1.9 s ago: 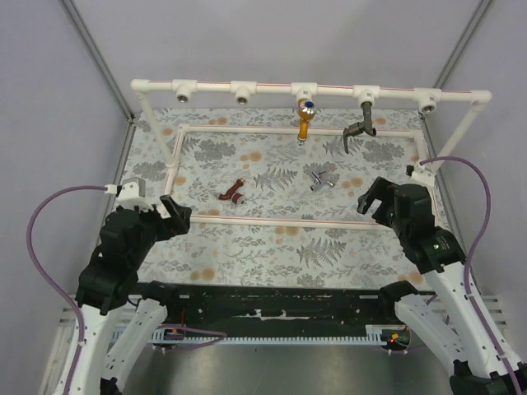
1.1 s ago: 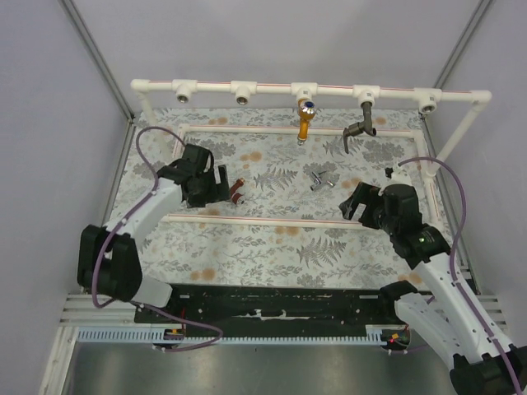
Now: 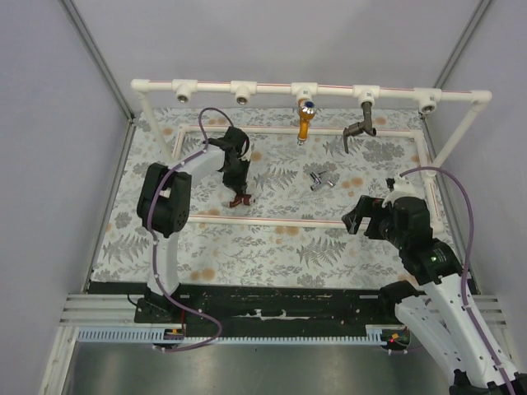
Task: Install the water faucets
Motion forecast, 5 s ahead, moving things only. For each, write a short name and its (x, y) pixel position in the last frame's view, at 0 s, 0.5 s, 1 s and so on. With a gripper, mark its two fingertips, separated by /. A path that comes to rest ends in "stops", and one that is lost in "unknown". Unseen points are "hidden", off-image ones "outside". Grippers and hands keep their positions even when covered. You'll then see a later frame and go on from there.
brown faucet: (240, 197) (253, 186) (260, 181) (263, 180) (264, 180) (272, 180) (286, 181) (280, 195) (275, 201) stops
robot's left gripper: (241, 193)/(243, 193) (250, 172)/(251, 172) (255, 173)/(256, 172) (260, 175)/(260, 173) (261, 175)/(261, 173) (261, 175)/(262, 173) (235, 156)/(256, 180) (253, 180)/(258, 214) (266, 189)/(266, 214) (267, 199)/(267, 210) (267, 199)/(267, 210)
robot's right gripper: (344, 217)/(370, 220) (325, 209)/(346, 203) (289, 215)/(305, 199) (260, 207)/(278, 188) (259, 191)/(276, 178) (263, 186)/(268, 182) (293, 185)/(298, 180) (281, 209)/(283, 202) (275, 215)/(277, 208) (272, 218)/(276, 202) (267, 216)/(270, 203)

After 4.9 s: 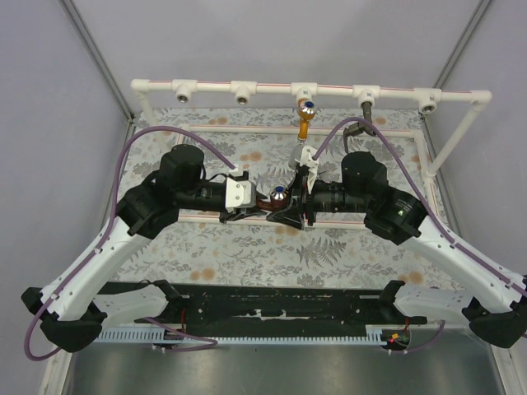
brown faucet: (273, 201) (273, 200) (278, 193) (316, 191) (357, 189) (392, 182) (392, 168) (393, 159) (397, 147) (397, 130) (388, 123)
white pipe frame with faucets: (306, 146) (306, 146) (306, 146) (306, 146) (306, 145) (286, 148) (261, 151) (255, 152) (255, 152) (256, 152) (252, 155)
robot's left gripper: (267, 199)/(267, 210) (266, 200)/(266, 210) (256, 173)/(266, 201) (170, 178)/(196, 177) (155, 192)/(174, 188) (154, 200)/(156, 200) (119, 215)/(137, 201) (135, 169)/(165, 165) (181, 90)/(212, 112) (214, 90)/(223, 105) (215, 101)/(216, 105)
robot's right gripper: (267, 217)/(270, 204) (269, 216)/(270, 207) (276, 205)/(280, 197) (320, 199)/(326, 194) (349, 197)/(358, 193) (391, 191)/(401, 190) (384, 180)/(394, 179) (380, 169)/(389, 168) (391, 154)/(401, 154) (386, 138)/(395, 136) (382, 128)/(391, 124)

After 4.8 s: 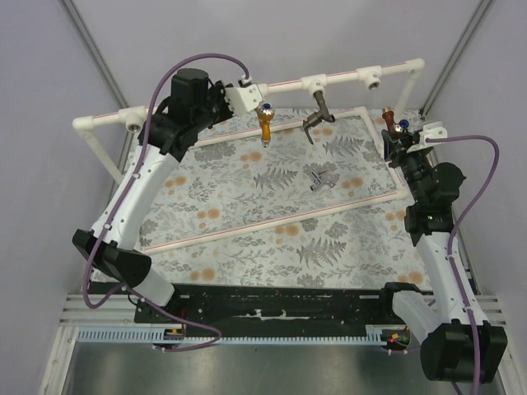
brown faucet: (394, 123) (377, 122) (362, 119) (363, 114) (363, 110) (361, 108) (358, 104) (360, 101) (364, 101) (362, 101) (356, 101)
white pipe frame with faucets: (256, 151) (245, 162) (236, 171) (235, 171) (235, 171) (234, 171) stops
robot's left gripper: (218, 98)/(219, 100) (202, 116)/(205, 121) (200, 124)/(203, 129) (200, 124)/(203, 129) (200, 124)/(203, 129) (200, 124)/(203, 129) (199, 124)/(202, 128) (199, 123)/(202, 128) (199, 123)/(202, 128) (199, 123)/(202, 128) (202, 115)/(218, 139)
robot's right gripper: (385, 130)/(394, 127) (373, 126)/(382, 121) (363, 125)/(371, 119) (365, 117)/(372, 111) (364, 115)/(370, 109) (363, 114)/(370, 107) (358, 112)/(366, 106) (355, 111)/(363, 107) (358, 110)/(364, 108) (357, 110)/(365, 106) (354, 108)/(361, 101)

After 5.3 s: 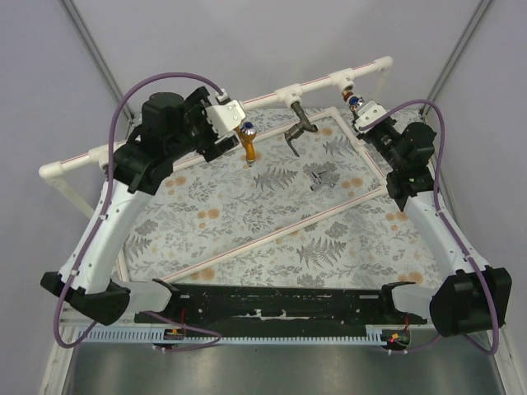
brown faucet: (353, 101) (353, 100) (357, 100) (357, 101) (355, 99) (352, 97) (352, 95) (353, 94) stops
robot's left gripper: (206, 106)/(225, 136) (209, 114)/(213, 121) stops
robot's right gripper: (353, 108)/(360, 102) (355, 107)/(362, 100) (358, 104)/(366, 98) (356, 106)/(363, 101) (355, 106)/(362, 100) (353, 103)/(359, 96) (352, 103)/(359, 97) (350, 102)/(358, 98) (348, 101)/(356, 99) (346, 97)/(353, 97) (348, 94)/(351, 98)

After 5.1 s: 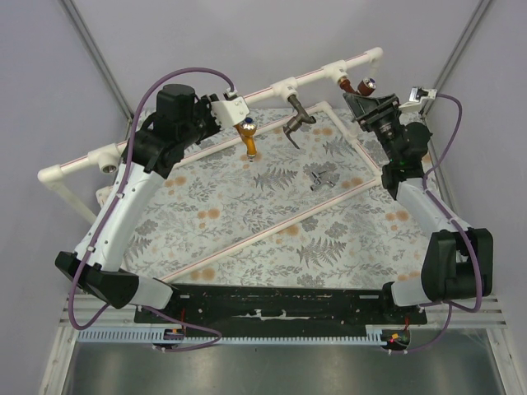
brown faucet: (356, 91) (357, 91) (360, 94) (359, 97) (363, 101) (363, 101) (363, 101) (363, 101) (362, 101) (360, 101) (356, 99)
robot's right gripper: (348, 93)/(350, 98) (349, 90)/(349, 97) (356, 86)/(352, 93) (365, 80)/(356, 94) (374, 91)/(365, 110) (376, 106)/(389, 118) (372, 133)/(399, 114) (359, 123)/(375, 102) (360, 109)/(372, 90) (357, 104)/(361, 98) (354, 104)/(360, 97)

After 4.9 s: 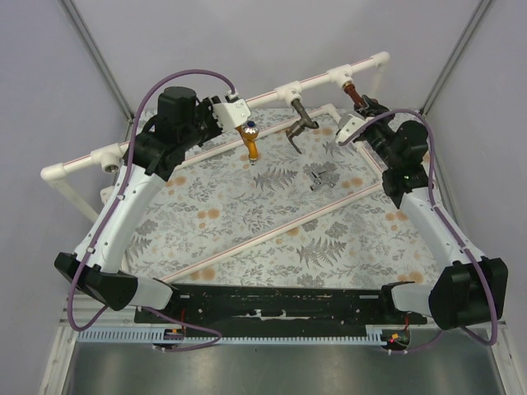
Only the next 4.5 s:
robot's right gripper: (355, 104)/(361, 97) (349, 100)/(357, 97) (351, 90)/(351, 95) (377, 84)/(383, 96) (376, 122)/(406, 103) (360, 122)/(370, 97) (360, 101)/(363, 93) (351, 101)/(359, 100) (362, 82)/(357, 95) (385, 98)/(395, 110)

